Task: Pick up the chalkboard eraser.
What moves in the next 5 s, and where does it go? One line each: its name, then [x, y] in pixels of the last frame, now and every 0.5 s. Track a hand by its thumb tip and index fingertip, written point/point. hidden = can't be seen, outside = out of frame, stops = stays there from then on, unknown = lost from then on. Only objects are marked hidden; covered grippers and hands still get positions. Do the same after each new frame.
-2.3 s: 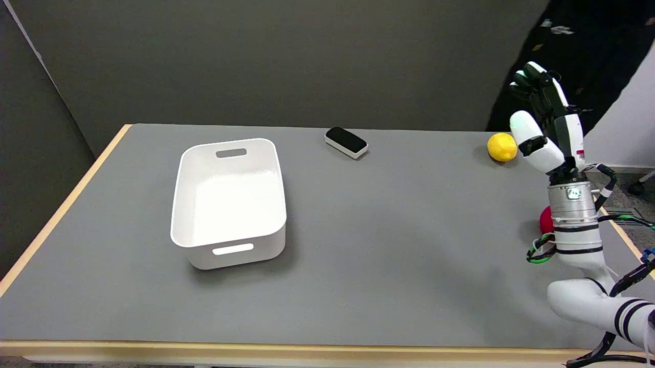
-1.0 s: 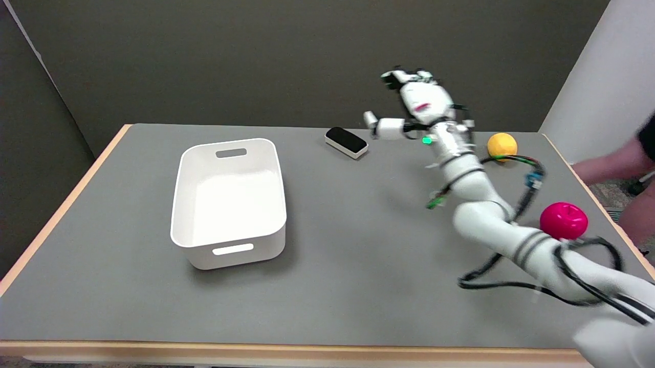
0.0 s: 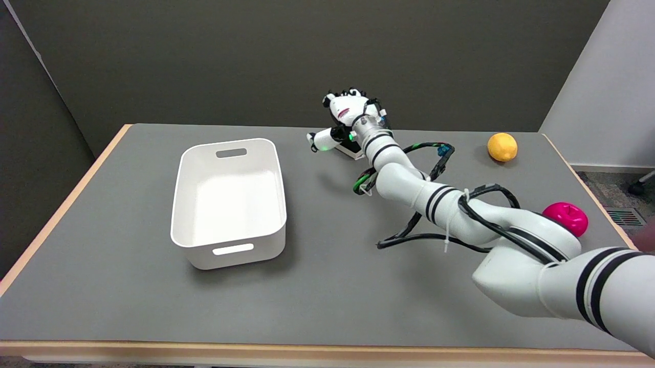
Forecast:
white robot hand: [310, 136]/[325, 101] [327, 140]/[346, 110] [335, 140]/[357, 113] [331, 135]/[353, 108] [328, 130]/[349, 103] [325, 127]/[347, 101] [329, 132]/[352, 107] [336, 141]/[360, 117] [338, 147]/[363, 125] [336, 154]/[359, 130] [340, 163]/[357, 132]

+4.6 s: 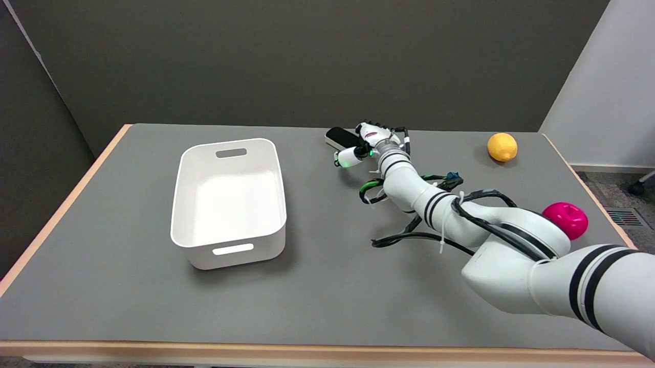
white robot hand: [336, 155]/[358, 131] [341, 165]/[356, 133] [339, 162]/[355, 129] [325, 153]/[349, 119] [317, 147]/[340, 119] [311, 142]/[332, 129] [311, 139]/[333, 130] [313, 146]/[332, 134] [314, 154]/[331, 139] [318, 160]/[329, 143] [321, 155]/[332, 137]

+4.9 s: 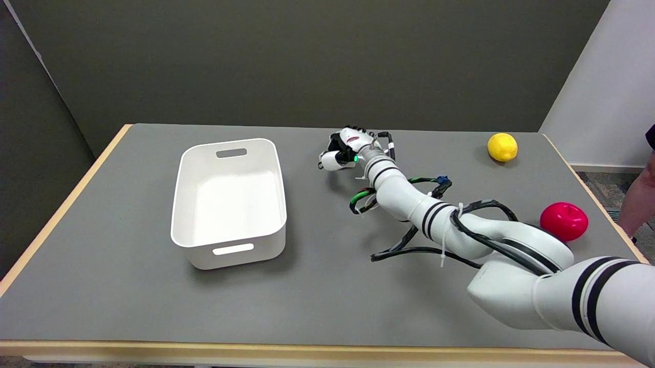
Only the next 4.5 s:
white robot hand: [320, 158]/[332, 140] [325, 143]/[336, 124] [329, 142]/[344, 117] [330, 157]/[353, 122] [326, 158]/[353, 121] [323, 158]/[347, 116] [324, 163]/[347, 119] [330, 165]/[348, 119] [337, 165]/[347, 116] [343, 165]/[346, 112]

